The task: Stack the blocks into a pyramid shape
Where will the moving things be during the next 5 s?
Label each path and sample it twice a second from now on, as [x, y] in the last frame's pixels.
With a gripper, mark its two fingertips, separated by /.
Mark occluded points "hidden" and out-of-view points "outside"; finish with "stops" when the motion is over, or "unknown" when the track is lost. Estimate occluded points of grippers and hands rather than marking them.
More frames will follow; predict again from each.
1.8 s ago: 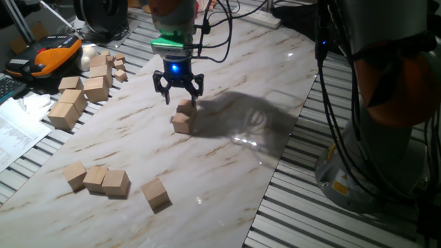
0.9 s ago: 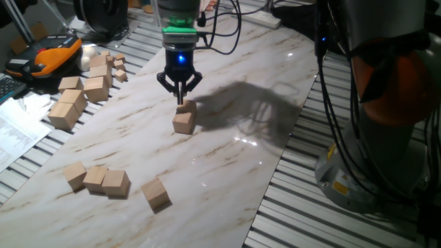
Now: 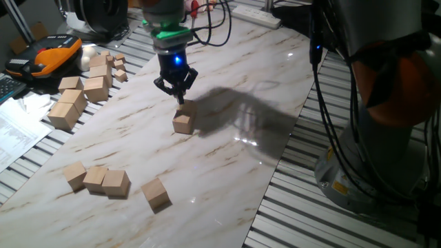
gripper: [180, 102]/[180, 102] [176, 104]/[176, 104] [165, 121]/[175, 119] [159, 135]/[166, 134] [161, 136]/[161, 136] [162, 136]/[162, 136] [161, 135]/[161, 135] [149, 139]/[152, 137] [140, 157]/[154, 150] [129, 177]/[155, 164] [131, 185]/[157, 171]

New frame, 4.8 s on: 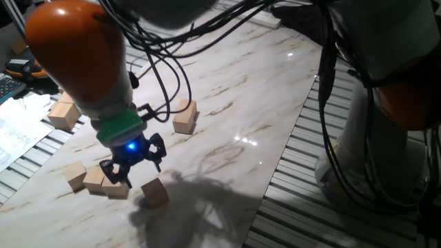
wooden cube: [156, 194] [156, 194] [156, 194] [156, 194] [156, 194] [156, 194] [156, 194] [156, 194] [156, 194] [154, 194] [153, 179]
gripper: [130, 182]/[156, 168] [133, 188]/[158, 174] [133, 191]/[158, 177] [133, 193]/[157, 178] [133, 194]/[157, 178] [134, 195]/[157, 178] [133, 194]/[157, 178] [134, 195]/[157, 178] [138, 202]/[161, 185] [142, 197]/[159, 184] [140, 188]/[156, 176]

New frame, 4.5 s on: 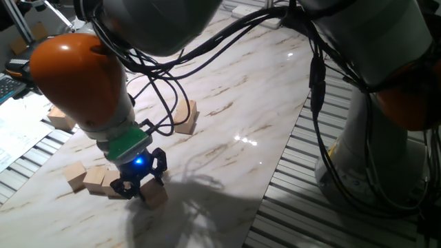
wooden cube: [154, 194] [153, 179] [152, 165] [155, 157] [160, 151] [164, 145] [165, 144] [165, 144] [165, 145] [171, 139] [178, 133]
gripper: [142, 197]/[159, 184] [140, 188]/[156, 176] [140, 169]/[156, 159] [150, 153]/[166, 145] [157, 142]/[174, 137] [156, 142]/[173, 139] [158, 141]/[175, 138] [157, 141]/[174, 140] [157, 140]/[174, 141] [164, 133]/[180, 133] [171, 129]/[187, 129]

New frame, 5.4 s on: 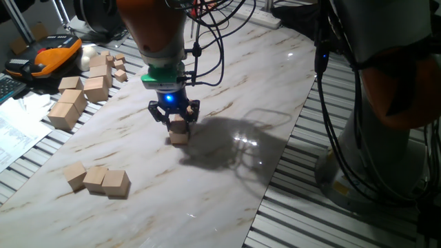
gripper: [171, 129]/[187, 129] [170, 128]/[186, 128] [169, 129]/[185, 128] [168, 128]/[186, 128] [160, 123]/[183, 123] [151, 129]/[169, 129] [151, 136]/[165, 136] [158, 136]/[160, 136] [159, 136]/[159, 136] [146, 143]/[153, 141] [127, 159]/[147, 156]

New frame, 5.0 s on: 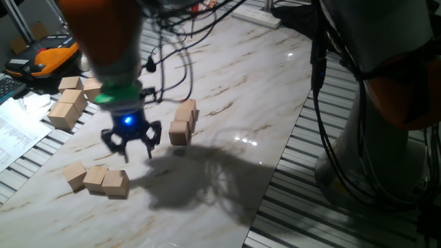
gripper: [131, 157]/[148, 154] [119, 159]/[146, 159] [119, 160]/[144, 161] [126, 162]/[137, 162] [132, 162]/[132, 162] [131, 162]/[131, 162] [121, 160]/[130, 166] [112, 156]/[128, 171] [108, 155]/[124, 172] [106, 156]/[124, 171] [105, 158]/[126, 170]

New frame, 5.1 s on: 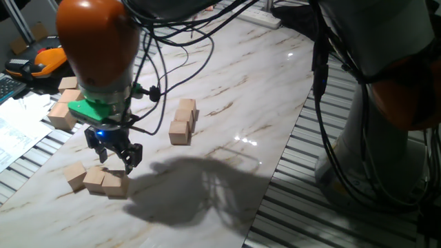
gripper: [105, 159]/[127, 170] [102, 165]/[126, 173] [101, 169]/[128, 171] [100, 173]/[128, 172] [100, 179]/[128, 174] [99, 183]/[128, 179] [99, 186]/[127, 182] [99, 188]/[127, 183] [100, 186]/[128, 181] [102, 183]/[129, 178] [103, 182]/[127, 177]

